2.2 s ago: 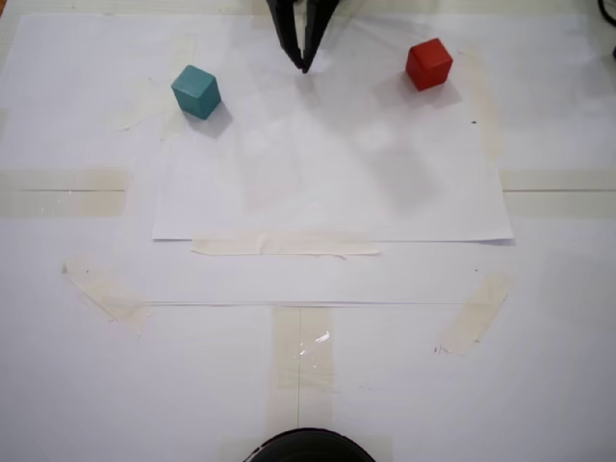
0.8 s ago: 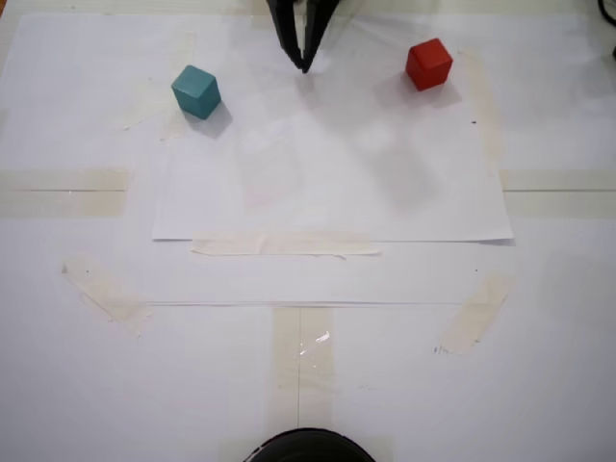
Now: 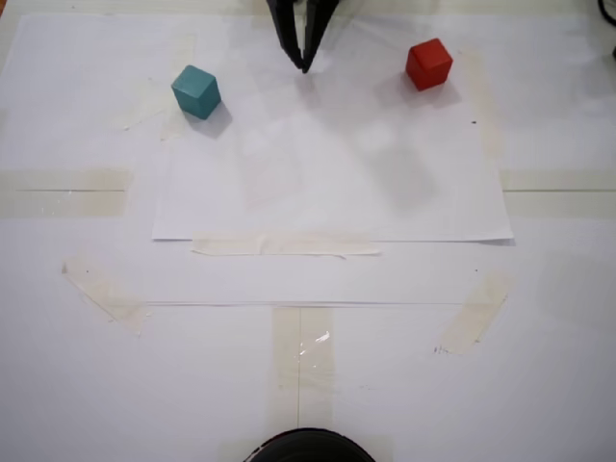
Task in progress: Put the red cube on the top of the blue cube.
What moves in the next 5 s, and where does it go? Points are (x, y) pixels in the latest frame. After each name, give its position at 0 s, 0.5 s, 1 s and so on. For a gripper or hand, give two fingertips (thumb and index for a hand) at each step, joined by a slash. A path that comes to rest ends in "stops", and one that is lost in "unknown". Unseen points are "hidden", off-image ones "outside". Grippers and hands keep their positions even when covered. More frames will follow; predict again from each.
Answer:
black robot gripper: (299, 67)/(305, 72) (299, 67)/(305, 72) (299, 67)/(305, 72) (299, 67)/(305, 72) (307, 63)/(313, 68) (318, 1)/(323, 8) outside outside outside outside outside

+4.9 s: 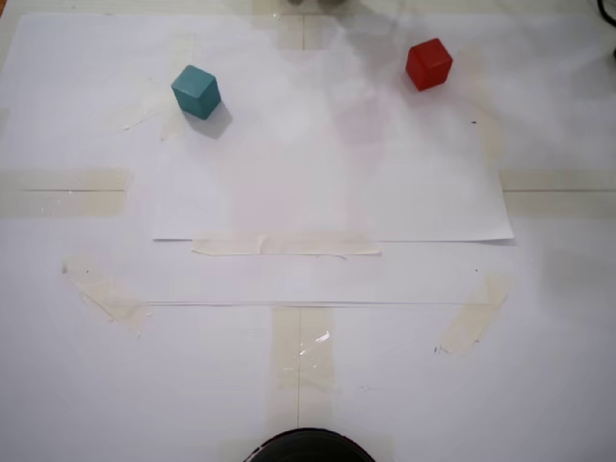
black robot gripper: outside outside (452, 15)/(458, 18) (435, 31)/(445, 32) (419, 42)/(449, 32) (404, 54)/(453, 33) (399, 66)/(455, 42) (398, 79)/(455, 54) (398, 87)/(452, 63) (403, 90)/(449, 67) (409, 87)/(446, 64)

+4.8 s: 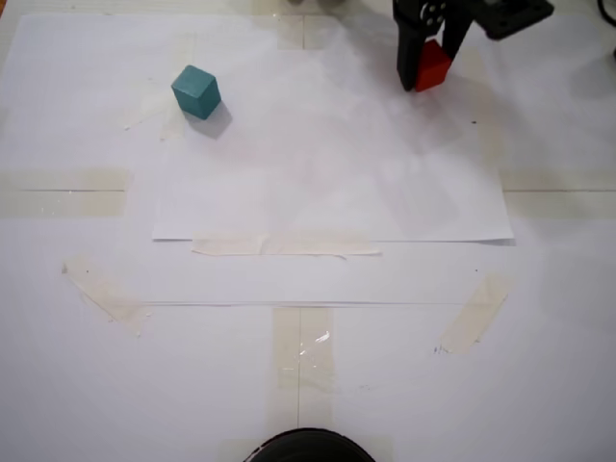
red cube: (428, 65) (427, 54) (419, 35) (395, 27) (324, 50) (259, 56) (214, 52) (199, 61) (189, 68) (184, 71) (183, 71)
black robot gripper: (407, 90)/(446, 67) (409, 77)/(445, 54) (400, 57)/(437, 35) (372, 47)/(412, 28) (300, 66)/(344, 54) (236, 70)/(280, 67) (192, 63)/(236, 71) (177, 63)/(218, 81) (166, 68)/(206, 87) (160, 70)/(200, 90) (159, 69)/(201, 91)
human hand: outside outside outside outside outside outside outside (606, 17)/(614, 26) (593, 9)/(612, 60) (588, 9)/(611, 74) (588, 8)/(612, 64)

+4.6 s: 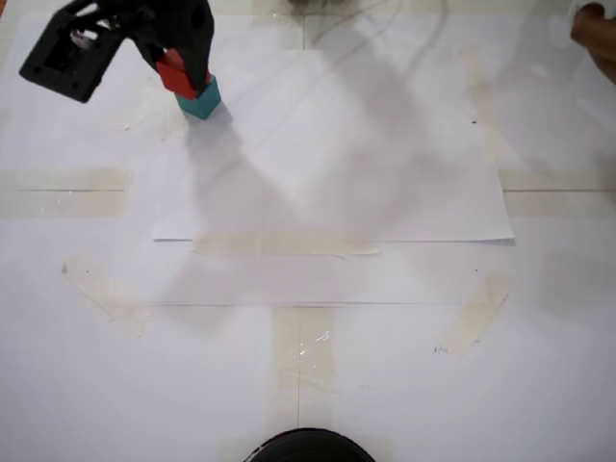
red cube: (183, 71) (183, 71) (183, 71) (183, 71) (183, 71) (194, 76) (222, 88) (249, 100) (266, 107) stops
blue cube: (196, 92) (196, 92) (196, 92) (196, 92) (196, 92) (213, 102) (254, 126) (296, 149) (321, 164) stops
black robot gripper: (160, 70)/(199, 90) (159, 69)/(201, 91) (158, 67)/(203, 92) (148, 60)/(212, 92) (136, 36)/(214, 76) (128, 14)/(210, 57) outside outside outside outside outside
human hand: (587, 10)/(611, 75) (588, 7)/(612, 62) (589, 5)/(612, 48) (591, 3)/(613, 34) (591, 3)/(612, 21) outside outside outside (229, 69)/(219, 88) outside outside

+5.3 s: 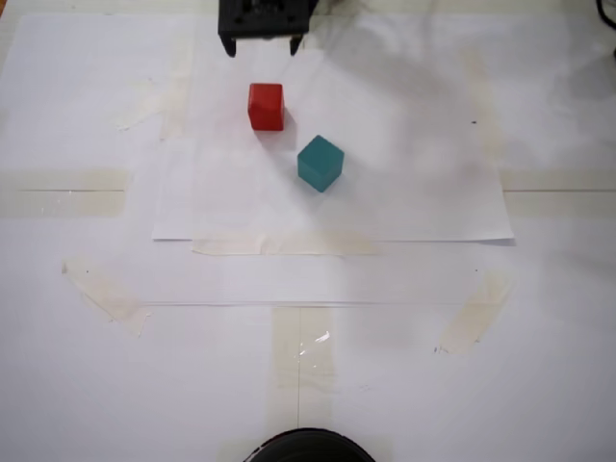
red cube: (266, 107) (266, 107) (266, 107) (266, 107) (271, 105) (283, 100) (295, 94) (313, 106) (324, 131) (324, 142) (324, 142)
black robot gripper: (232, 56)/(293, 55) (230, 80)/(291, 80) (230, 101)/(291, 100) (238, 111)/(289, 109) (251, 112)/(291, 107) (260, 112)/(302, 99) (270, 112)/(312, 90) (289, 128)/(329, 99) (302, 153)/(338, 121) (303, 163)/(339, 131) (303, 164)/(339, 132)

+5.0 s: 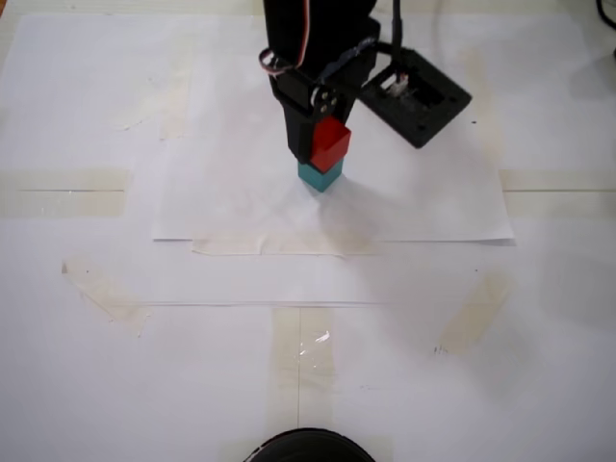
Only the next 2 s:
black robot gripper: (303, 164)/(339, 132) (283, 175)/(338, 133) (304, 114)/(344, 88) (325, 54)/(351, 42) (338, 17)/(355, 15)

